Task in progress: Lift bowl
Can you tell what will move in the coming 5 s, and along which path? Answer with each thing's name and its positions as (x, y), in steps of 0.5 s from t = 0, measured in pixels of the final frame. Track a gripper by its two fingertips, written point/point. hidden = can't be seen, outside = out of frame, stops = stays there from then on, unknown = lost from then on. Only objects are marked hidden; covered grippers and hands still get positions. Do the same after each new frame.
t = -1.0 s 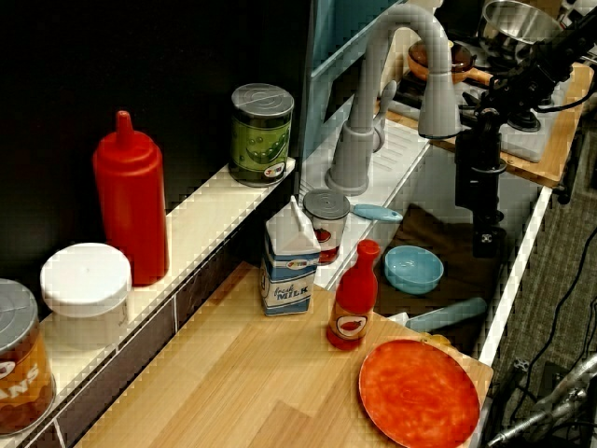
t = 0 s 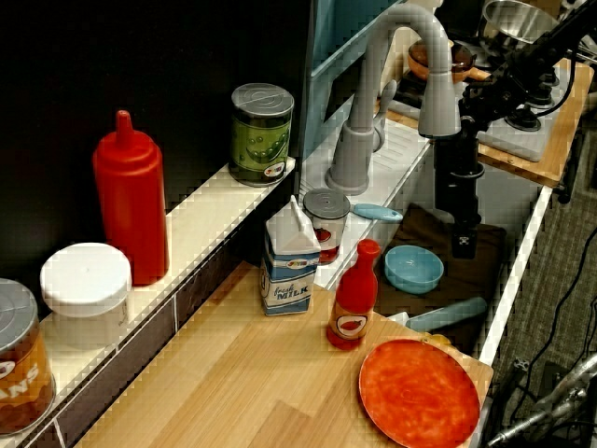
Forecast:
light blue bowl: (413, 270) (413, 270) (413, 270) (413, 270) (413, 270) (415, 269) (421, 271) (428, 274) (436, 274) (445, 270) (455, 256)
black robot gripper: (463, 259)/(472, 237) (453, 255)/(464, 235) (444, 252)/(455, 232) (437, 260)/(449, 239) (431, 268)/(444, 246) (425, 269)/(435, 254) (427, 269)/(434, 259) (429, 270)/(435, 262) (435, 268)/(439, 262) (444, 262)/(449, 255) (454, 246)/(459, 240)

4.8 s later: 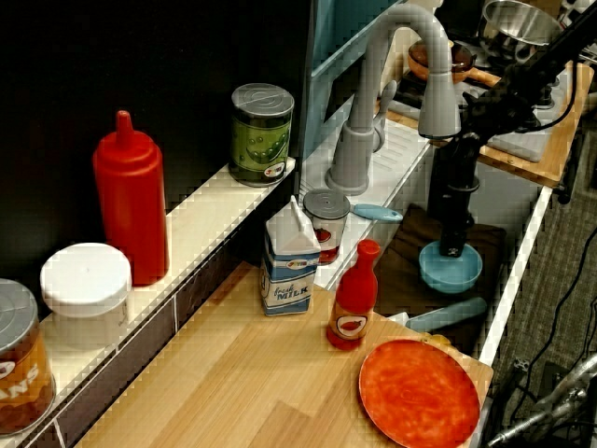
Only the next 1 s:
light blue bowl: (451, 267) (462, 239) (474, 211)
black robot gripper: (450, 258)/(454, 251) (462, 229)/(466, 223) (474, 201)/(478, 194)

